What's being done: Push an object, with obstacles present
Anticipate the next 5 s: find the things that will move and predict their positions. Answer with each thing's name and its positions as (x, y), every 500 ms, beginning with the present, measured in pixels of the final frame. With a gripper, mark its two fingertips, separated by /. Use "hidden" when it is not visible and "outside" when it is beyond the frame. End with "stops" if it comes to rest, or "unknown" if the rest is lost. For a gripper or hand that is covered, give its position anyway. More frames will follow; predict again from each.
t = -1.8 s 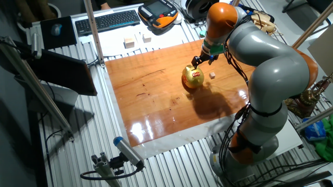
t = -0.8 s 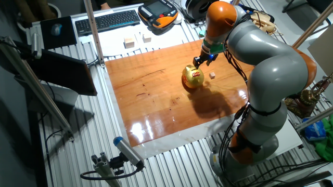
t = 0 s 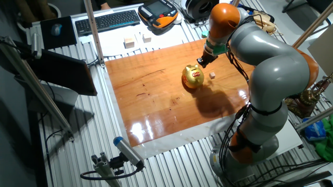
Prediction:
gripper: (202, 67)/(203, 67) (205, 68)/(205, 68) (209, 69)/(209, 69) (212, 71)/(212, 71) (213, 74)/(213, 74) (213, 76)/(213, 76) (214, 77)/(214, 77) stops

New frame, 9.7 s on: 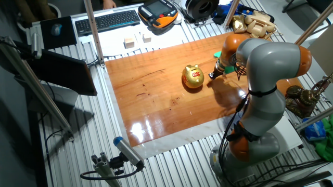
small wooden cube: (211, 75) (211, 75) (211, 74) (211, 74) (211, 74) (210, 74) (210, 74) (209, 72) (208, 69) stops
gripper: (212, 79)/(212, 79) (211, 78)/(211, 78) (211, 77)/(211, 77) (211, 77)/(211, 77) (211, 77)/(211, 77) (211, 78)/(211, 78) (211, 77)/(211, 77) (210, 76)/(210, 76) (209, 73)/(209, 73) stops

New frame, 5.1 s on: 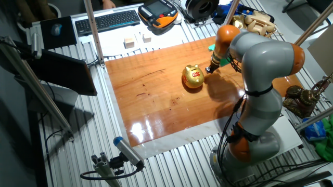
small wooden cube: (208, 69) (207, 69) (206, 65) (204, 64) (203, 63) (202, 61) (202, 60) stops
gripper: (210, 73)/(210, 73) (208, 73)/(208, 73) (207, 70)/(207, 70) (205, 68)/(205, 68) (205, 66)/(205, 66) (204, 65)/(204, 65) (203, 63)/(203, 63) stops

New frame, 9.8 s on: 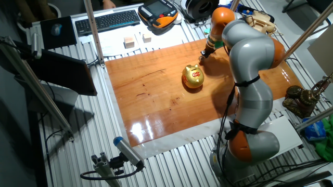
small wooden cube: (201, 59) (200, 59) (199, 59) (198, 59) (196, 59) (194, 60) (192, 60) (191, 61) (189, 62) (187, 62) (185, 63)
gripper: (205, 57)/(205, 57) (204, 58)/(204, 58) (202, 59)/(202, 59) (201, 60)/(201, 60) (199, 61)/(199, 61) (198, 61)/(198, 61) (196, 62)/(196, 62) (194, 62)/(194, 62) (192, 62)/(192, 62) (191, 62)/(191, 62) (189, 63)/(189, 63)

